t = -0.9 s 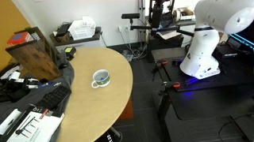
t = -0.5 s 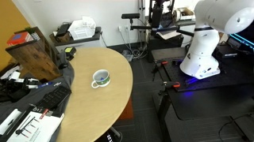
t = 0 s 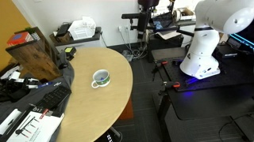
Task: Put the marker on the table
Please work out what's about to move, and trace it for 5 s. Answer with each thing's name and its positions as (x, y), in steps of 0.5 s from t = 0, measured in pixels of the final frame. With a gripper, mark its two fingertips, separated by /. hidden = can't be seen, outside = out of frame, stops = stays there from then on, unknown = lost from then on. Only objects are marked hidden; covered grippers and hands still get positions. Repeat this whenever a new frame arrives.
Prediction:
marker with blue cap: (102, 79) (102, 79) (102, 79) (102, 79) (102, 79) (102, 79) (102, 79) (102, 79) (102, 79) (100, 77) (99, 69)
gripper: (143, 29)/(140, 38) (118, 42)/(108, 51) (107, 56)/(96, 64) (104, 64)/(94, 71) (105, 64)/(94, 70) (104, 68)/(95, 71) (102, 74)/(98, 76) (104, 76)/(98, 79) (107, 77)/(101, 80) (103, 77)/(100, 79) (101, 70)/(98, 71)

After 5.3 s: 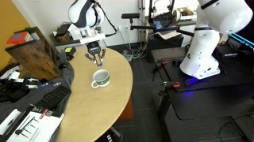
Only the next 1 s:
marker with blue cap: (100, 65) (104, 63) (112, 64)
gripper: (102, 65)/(98, 66) (105, 64)/(102, 64) (113, 61)/(110, 61)

